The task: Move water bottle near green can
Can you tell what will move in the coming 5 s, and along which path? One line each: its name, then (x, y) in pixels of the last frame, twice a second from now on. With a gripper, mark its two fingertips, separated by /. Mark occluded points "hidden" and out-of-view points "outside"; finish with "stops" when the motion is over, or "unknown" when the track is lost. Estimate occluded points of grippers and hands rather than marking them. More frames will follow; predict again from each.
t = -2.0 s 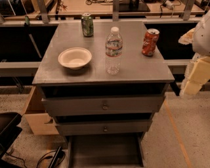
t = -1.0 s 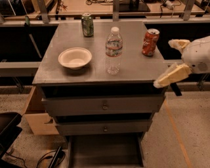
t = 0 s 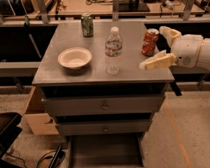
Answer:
clear plastic water bottle: (114, 52) (114, 52) (114, 52) (111, 52) (109, 53) (107, 54) (106, 46) (104, 33) (102, 30) (99, 31) (97, 32)
robot gripper with yellow fingers: (140, 67)/(161, 29) (127, 67)/(144, 33) (112, 68)/(130, 39) (108, 64)/(122, 41) (103, 59)/(115, 43) (100, 56)/(109, 45) (98, 48)/(107, 36) (96, 35)/(105, 24) (94, 31)/(101, 20) (91, 31)/(98, 20) (88, 31)/(94, 21)

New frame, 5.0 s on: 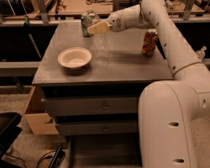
clear plastic water bottle: (97, 32) (103, 23) (109, 14) (111, 12) (110, 11) (108, 11) (107, 12) (105, 15) (106, 19) (106, 21) (106, 22)
robot gripper with yellow fingers: (88, 31)/(94, 21) (94, 21)/(100, 12) (99, 11)/(107, 3) (102, 10)/(109, 3) (102, 9)/(109, 3) (100, 9)/(108, 4) (99, 10)/(108, 5) (98, 13)/(107, 8) (98, 16)/(108, 11) (99, 18)/(109, 14) (98, 19)/(109, 15)

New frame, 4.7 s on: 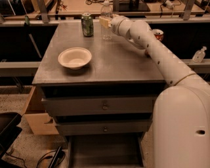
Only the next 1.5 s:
robot gripper with yellow fingers: (99, 19)/(110, 14) (98, 19)/(109, 15) (97, 21)/(110, 16) (96, 23)/(112, 17)

